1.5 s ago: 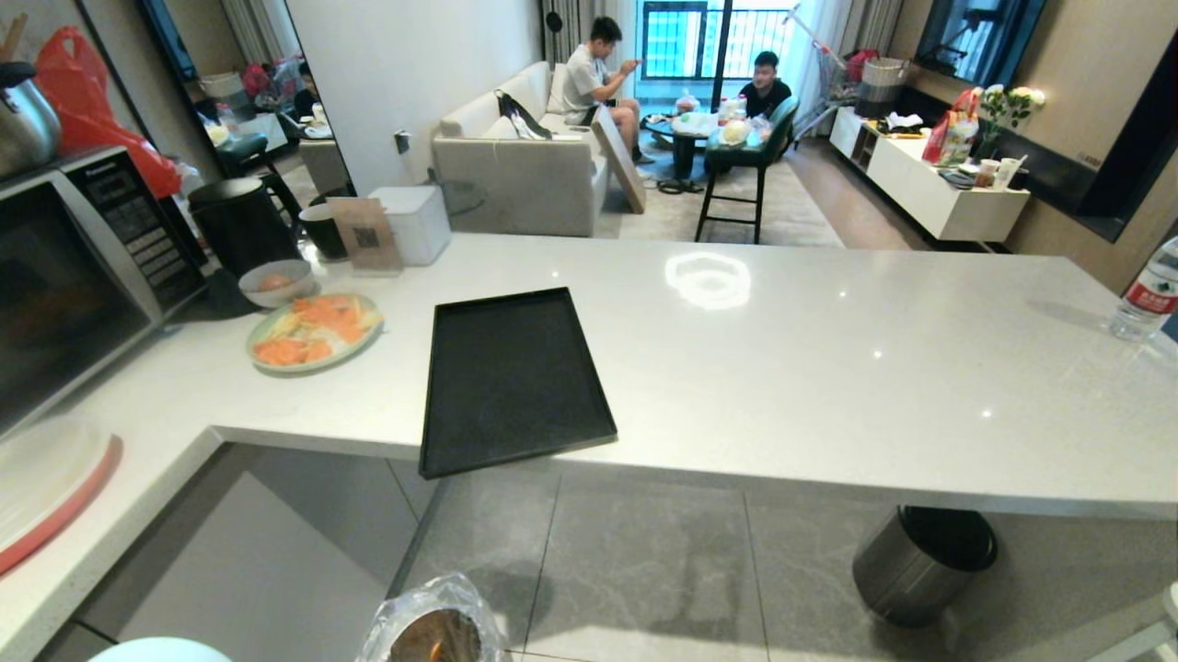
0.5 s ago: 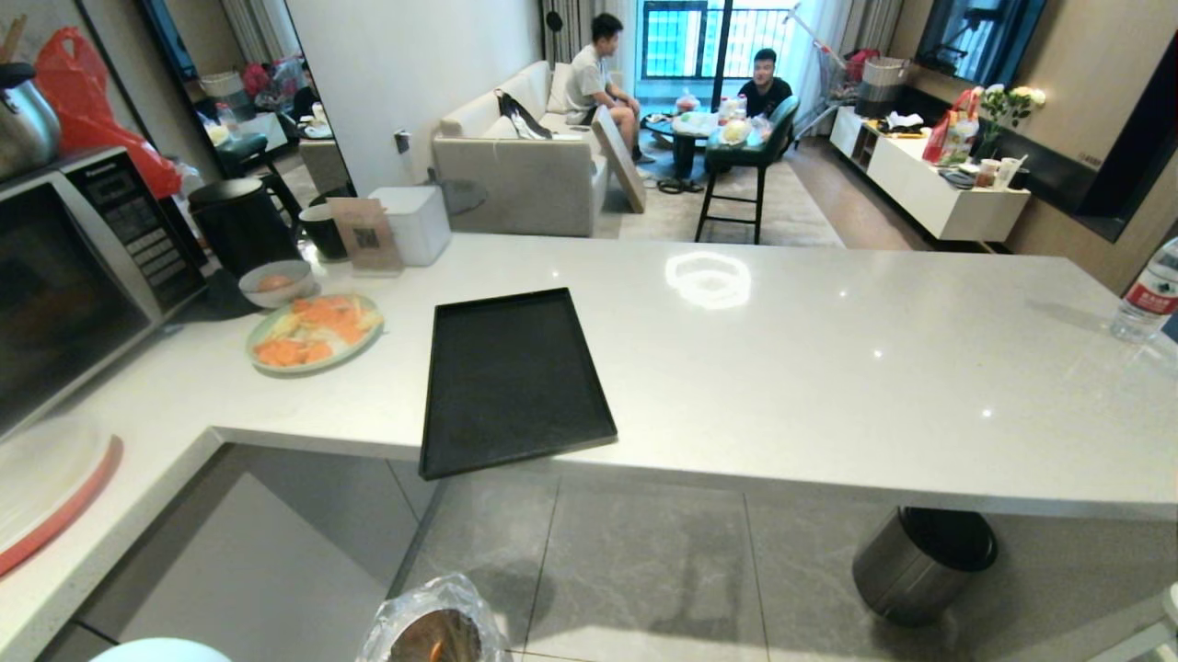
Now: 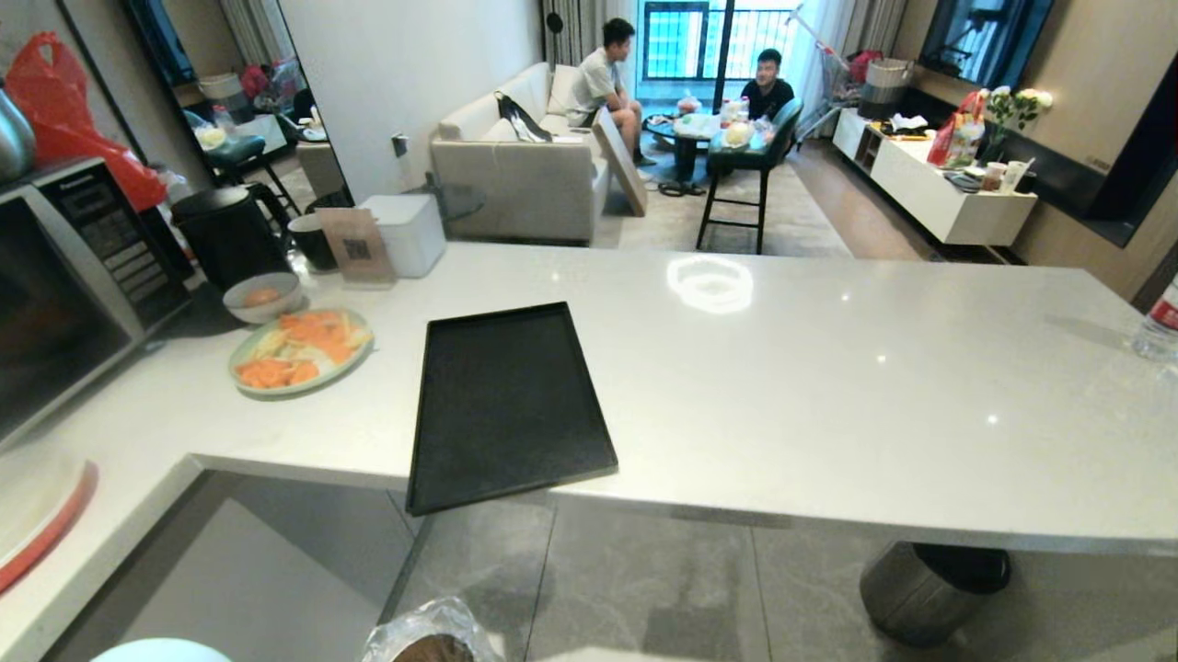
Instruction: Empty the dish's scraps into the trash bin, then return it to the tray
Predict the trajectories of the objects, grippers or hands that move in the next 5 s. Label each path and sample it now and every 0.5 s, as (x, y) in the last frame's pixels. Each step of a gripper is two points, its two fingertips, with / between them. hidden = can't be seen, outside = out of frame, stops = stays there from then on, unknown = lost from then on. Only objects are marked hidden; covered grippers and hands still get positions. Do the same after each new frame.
light blue bowl: (160, 653) (160, 653) (160, 653) (160, 653) (160, 653) (158, 653) (110, 644) (79, 636) (100, 603) (191, 541) (320, 469)
robot's left gripper: outside outside outside outside outside outside outside outside (4, 614)/(11, 615) (149, 512)/(155, 513) (294, 454)/(298, 454)

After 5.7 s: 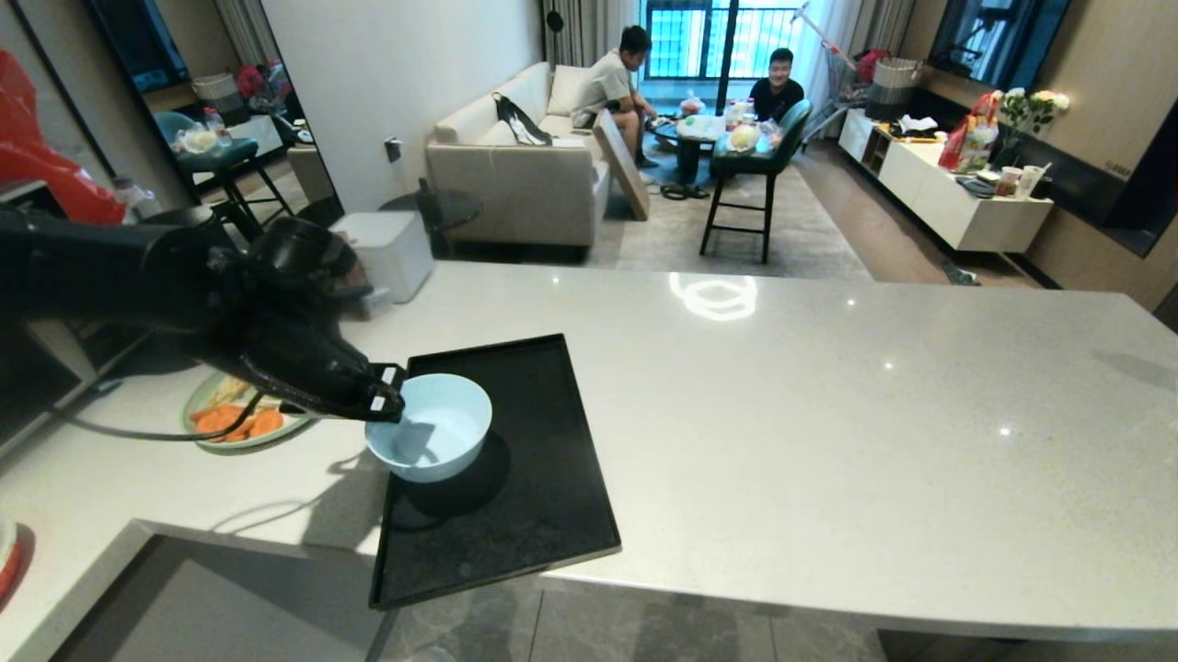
light blue bowl: (429, 427) (456, 428) (470, 430) (481, 432) stops
robot's left gripper: (395, 420)/(399, 421) (428, 423)/(431, 423) (440, 424)/(443, 424) (450, 426)/(453, 426) (454, 427)/(457, 427) (442, 427)/(470, 428) (415, 411)/(471, 412) (362, 391)/(434, 389) (287, 404)/(343, 399) (205, 457)/(208, 456) (97, 518)/(101, 518)

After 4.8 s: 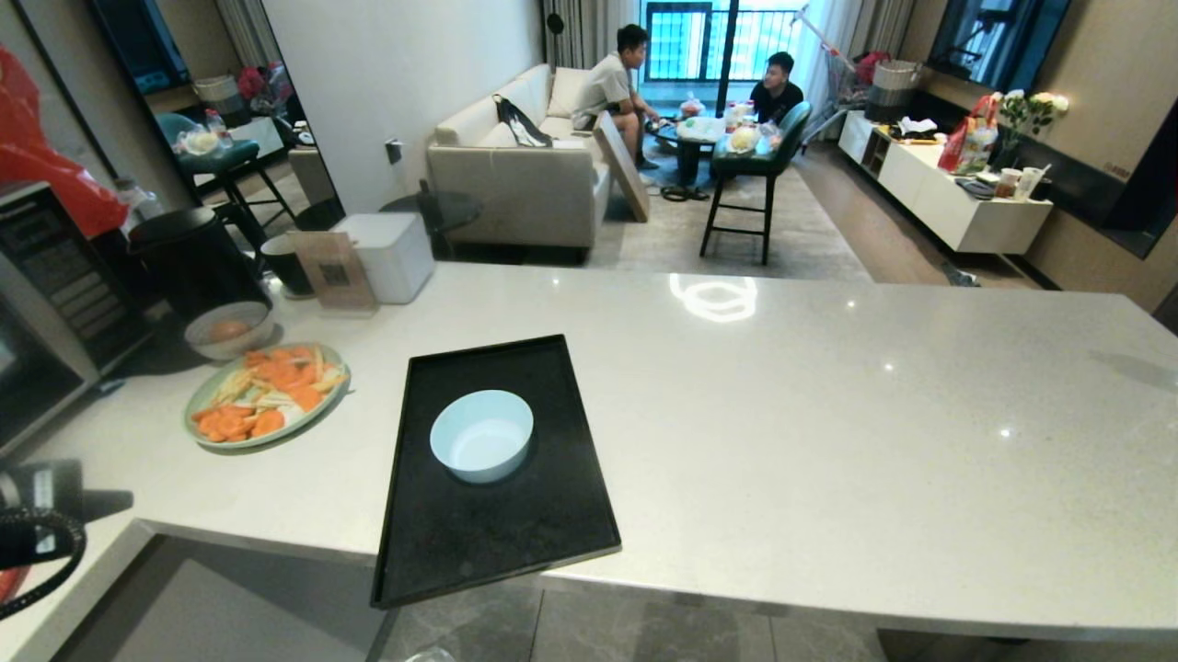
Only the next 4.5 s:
robot's left gripper: (131, 502)/(134, 501) (76, 533)/(79, 532) (74, 614)/(77, 613) (110, 656)/(113, 656) outside outside outside outside stops

